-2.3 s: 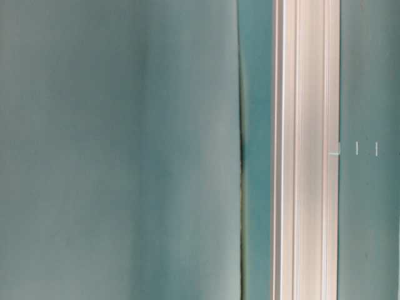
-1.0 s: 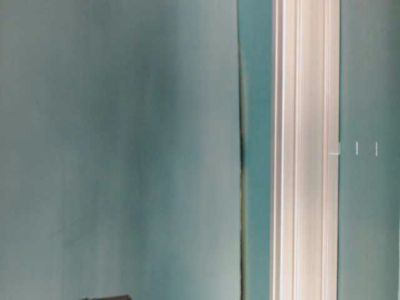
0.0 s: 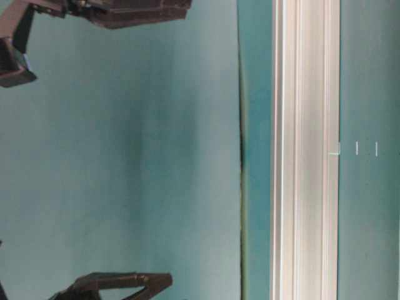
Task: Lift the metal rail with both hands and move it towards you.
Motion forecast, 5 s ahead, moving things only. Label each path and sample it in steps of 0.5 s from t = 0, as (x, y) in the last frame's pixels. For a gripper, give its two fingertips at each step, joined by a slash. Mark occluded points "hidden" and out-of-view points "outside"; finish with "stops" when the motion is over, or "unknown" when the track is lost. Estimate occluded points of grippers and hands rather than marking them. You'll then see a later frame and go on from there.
silver metal rail: (305, 150) (305, 150) (305, 150) (305, 150) (305, 150) (305, 150) (305, 150) (303, 151) (302, 151) (287, 153) (200, 151)
left gripper: (171, 279)/(187, 299) (208, 271)/(232, 296) (239, 272)/(267, 296) (264, 278)/(294, 299) (287, 274)/(318, 294) (298, 272)/(330, 291) (305, 273)/(336, 291) (311, 278)/(333, 290) (314, 280)/(331, 290) (295, 283)/(312, 293) (215, 288)/(227, 299)
right gripper: (186, 13)/(191, 2) (212, 25)/(229, 9) (242, 29)/(265, 10) (274, 28)/(301, 8) (296, 26)/(328, 5) (303, 27)/(337, 5) (306, 26)/(337, 8) (313, 25)/(334, 10) (316, 24)/(333, 12) (302, 25)/(318, 13) (216, 16)/(225, 2)

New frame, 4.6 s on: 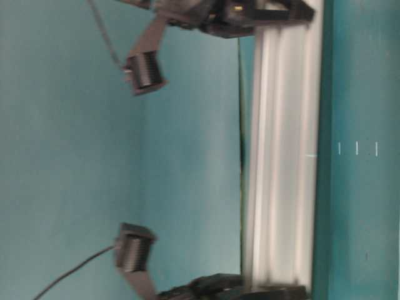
silver metal rail: (283, 153) (180, 150) (109, 148) (119, 148) (145, 148) (203, 147) (269, 149) (327, 150) (348, 151) (354, 150) (355, 151)
left gripper: (291, 284)/(308, 294) (198, 289)/(208, 299) (133, 294)/(137, 299) (143, 298)/(148, 299) (169, 299)/(178, 299) (225, 299)/(239, 299) (287, 299)/(306, 299) (340, 299)/(364, 299) (360, 299)/(387, 299) (366, 299)/(394, 299) (367, 299)/(396, 299)
right gripper: (299, 25)/(314, 13) (197, 14)/(205, 0) (134, 0)/(138, 0) (144, 0)/(149, 0) (168, 0)/(176, 0) (223, 0)/(236, 0) (287, 0)/(306, 0) (343, 0)/(367, 0) (363, 0)/(389, 0) (369, 0)/(395, 0) (371, 0)/(398, 0)

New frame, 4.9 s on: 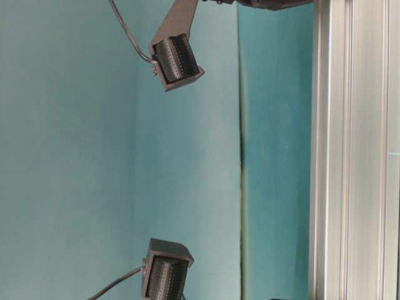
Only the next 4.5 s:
left gripper: (367, 299)/(396, 299) (367, 299)/(396, 299) (367, 299)/(396, 299) (358, 299)/(398, 299) (353, 299)/(399, 299) (299, 299)/(336, 299) outside outside outside outside
right gripper: (371, 0)/(398, 0) (371, 0)/(398, 0) (371, 0)/(398, 0) (361, 0)/(399, 0) (355, 0)/(399, 0) (303, 13)/(330, 0) outside outside outside outside

